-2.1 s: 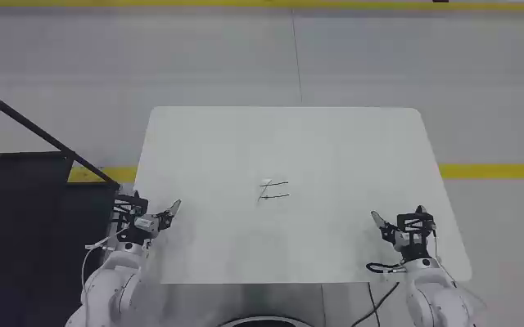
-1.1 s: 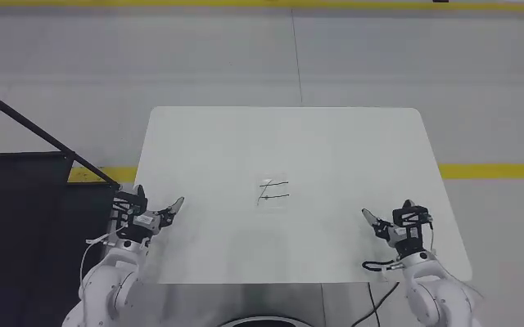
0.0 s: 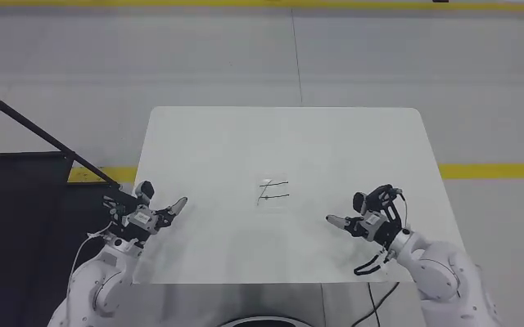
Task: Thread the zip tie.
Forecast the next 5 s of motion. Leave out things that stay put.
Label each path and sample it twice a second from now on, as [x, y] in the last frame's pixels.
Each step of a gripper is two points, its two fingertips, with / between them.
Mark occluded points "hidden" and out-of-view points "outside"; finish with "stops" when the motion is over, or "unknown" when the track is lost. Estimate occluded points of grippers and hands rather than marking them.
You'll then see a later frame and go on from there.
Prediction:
robot's left gripper: [144, 183]/[188, 200] [150, 180]/[181, 192] [151, 181]/[179, 192] [176, 183]/[192, 191] stops
robot's right gripper: [326, 220]/[356, 197] [309, 227]/[324, 198] [312, 218]/[325, 193] [297, 202]/[308, 189] [291, 186]/[305, 182] [285, 182]/[300, 180] [285, 180]/[293, 179] [284, 180]/[291, 180] [284, 181]/[287, 181] [285, 181]/[285, 181] [297, 177]/[297, 177]

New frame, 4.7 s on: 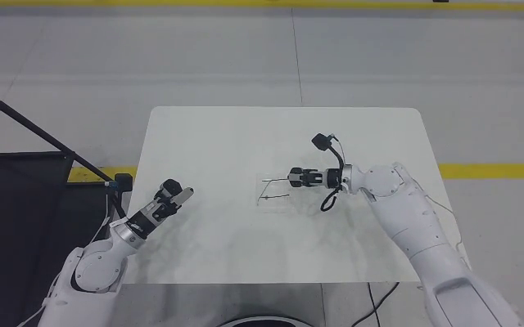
black zip tie: [277, 179] [279, 196] [281, 212] [272, 228] [269, 235] [266, 236] [265, 235] [265, 234] [264, 233] [262, 230] [260, 223]
robot's left gripper: [176, 183]/[191, 191] [189, 187]/[201, 197] [209, 191]/[218, 215] [228, 199]/[232, 233] [252, 211]/[251, 251] [256, 234]/[255, 242] [255, 230]/[252, 251] [256, 231]/[253, 252] [258, 236]/[256, 245] [257, 238]/[257, 239] [258, 229]/[258, 229]
robot's right gripper: [287, 177]/[287, 177] [299, 189]/[299, 189] [295, 211]/[295, 211] [285, 222]/[285, 221] [281, 227]/[281, 227] [277, 227]/[277, 227] [276, 225]/[276, 225] [276, 223]/[276, 223] [275, 224]/[275, 224] [275, 224]/[275, 222] [288, 222]/[285, 202]

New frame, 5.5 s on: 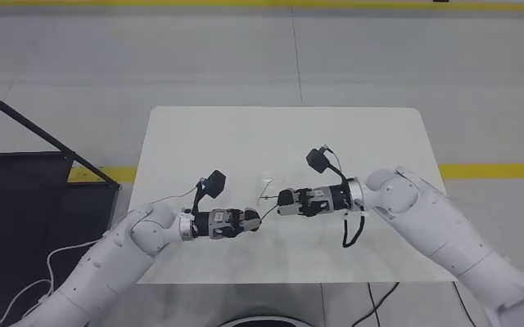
black zip tie: [264, 216] [265, 215] [266, 213] [266, 213] [267, 214] [269, 216] [268, 217] [268, 217] [267, 215] [264, 208] [261, 200]
robot's left gripper: [262, 220]/[262, 221] [264, 218]/[264, 218] [264, 216]/[265, 216] [265, 216]/[265, 216] [264, 212]/[265, 222] [253, 203]/[256, 238] [262, 207]/[265, 235] [266, 211]/[269, 226] [269, 213]/[271, 223] [270, 216]/[270, 217] [263, 197]/[263, 197]
robot's right gripper: [279, 213]/[279, 201] [273, 211]/[274, 203] [272, 212]/[273, 206] [271, 209]/[271, 207] [270, 206]/[270, 206] [273, 210]/[273, 210] [269, 211]/[269, 211] [268, 212]/[269, 212] [268, 213]/[268, 213] [268, 212]/[268, 211] [277, 222]/[281, 201]

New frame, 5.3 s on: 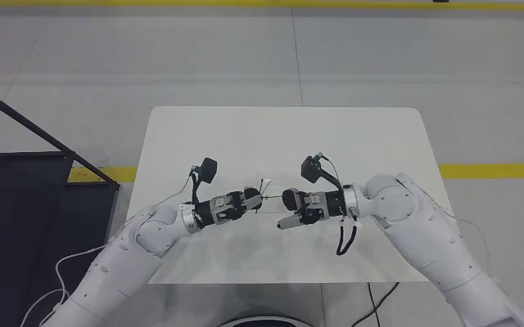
black zip tie: [260, 196] [263, 192] [264, 191] [266, 190] [265, 190] [264, 189] [263, 189] [261, 189] [262, 189] [269, 193] [276, 197]
robot's left gripper: [263, 196]/[263, 196] [266, 192]/[266, 192] [269, 191]/[269, 191] [271, 192]/[271, 192] [271, 192]/[271, 193] [269, 190]/[269, 190] [265, 187]/[265, 188] [265, 188]/[265, 188] [265, 187]/[265, 187] [274, 194]/[274, 194] [280, 196]/[280, 197]
robot's right gripper: [280, 227]/[284, 198] [266, 232]/[270, 208] [261, 223]/[263, 212] [261, 218]/[262, 213] [261, 215]/[262, 212] [266, 211]/[268, 205] [279, 199]/[283, 190] [285, 200]/[293, 183] [293, 190]/[299, 168] [287, 192]/[295, 165] [272, 183]/[280, 168]

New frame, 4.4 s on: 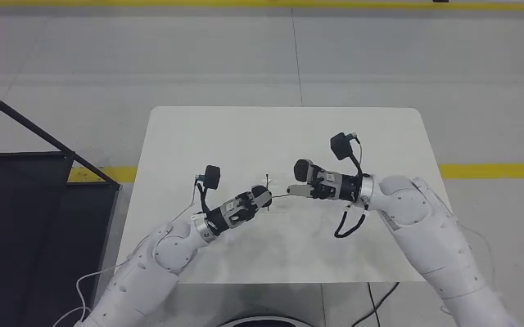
robot's left gripper: [271, 192]/[271, 192] [279, 197]/[279, 197] [279, 195]/[279, 195] [278, 195]/[278, 195] [270, 186]/[279, 200] [266, 184]/[276, 203] [276, 187]/[278, 191] [277, 188]/[277, 188] [276, 182]/[276, 182] stops
robot's right gripper: [290, 192]/[296, 167] [274, 186]/[284, 166] [271, 179]/[276, 170] [272, 177]/[272, 176] [271, 177]/[271, 177] [271, 178]/[272, 177] [270, 179]/[270, 179] [270, 178]/[270, 178] [293, 189]/[299, 165] [298, 194]/[304, 168] [298, 194]/[304, 168]

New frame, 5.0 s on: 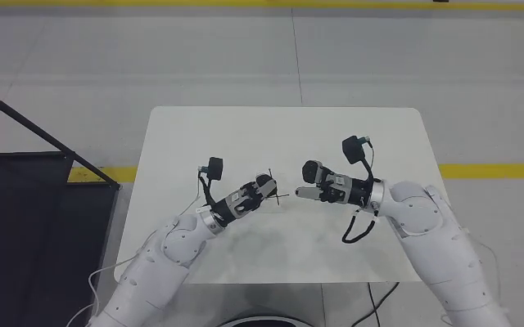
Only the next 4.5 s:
black zip tie: [274, 186] [272, 184] [277, 184] [278, 182] [279, 179] [281, 176] [284, 175] [285, 178] [282, 182] [282, 183]
robot's left gripper: [275, 180]/[276, 180] [273, 178]/[273, 178] [277, 178]/[277, 178] [278, 174]/[278, 174] [279, 173]/[279, 173] [279, 169]/[282, 174] [265, 163]/[276, 180] [259, 169]/[267, 190] [268, 168]/[278, 186] [277, 169]/[283, 178]
robot's right gripper: [298, 194]/[304, 168] [296, 201]/[304, 176] [281, 203]/[292, 178] [277, 198]/[284, 183] [278, 193]/[279, 191] [279, 191]/[279, 191] [284, 190]/[284, 189] [284, 193]/[284, 192] [282, 196]/[282, 196] [282, 197]/[282, 197]

